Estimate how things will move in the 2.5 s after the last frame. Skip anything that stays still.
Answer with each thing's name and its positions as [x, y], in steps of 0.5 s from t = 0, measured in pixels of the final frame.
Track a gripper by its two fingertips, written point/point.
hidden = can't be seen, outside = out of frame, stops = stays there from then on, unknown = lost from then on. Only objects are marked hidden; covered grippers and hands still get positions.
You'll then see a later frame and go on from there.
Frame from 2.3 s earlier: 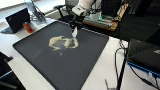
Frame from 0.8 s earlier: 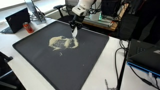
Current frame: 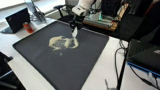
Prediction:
white plastic scraper: [74, 32] [75, 32] [77, 29] [79, 19] [80, 7] hidden
gripper: [73, 32]/[73, 33] [73, 32]/[73, 32] [75, 29]/[76, 29] [77, 21]/[78, 21] [79, 7]/[79, 7] outside

